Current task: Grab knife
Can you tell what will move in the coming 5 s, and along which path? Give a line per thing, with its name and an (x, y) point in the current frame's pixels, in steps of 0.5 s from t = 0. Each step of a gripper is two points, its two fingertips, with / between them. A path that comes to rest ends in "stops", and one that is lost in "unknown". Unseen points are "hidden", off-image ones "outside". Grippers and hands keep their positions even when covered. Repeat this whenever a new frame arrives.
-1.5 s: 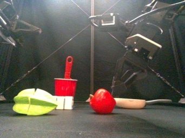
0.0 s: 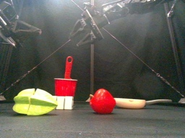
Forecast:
red plastic knife: (68, 80) (68, 80) (68, 80) (68, 80) (68, 80) (68, 80) (68, 80) (68, 79) (67, 76) (67, 74) (67, 72)
robot's right gripper: (72, 34)/(79, 42) (77, 39)/(87, 45) (74, 36)/(83, 42) (65, 44)/(69, 48) (64, 53)/(68, 55) (63, 59)/(66, 59) (66, 61)/(68, 61) (67, 63)/(68, 63) (68, 63)/(69, 63) (67, 61)/(68, 61) (68, 52)/(69, 52)

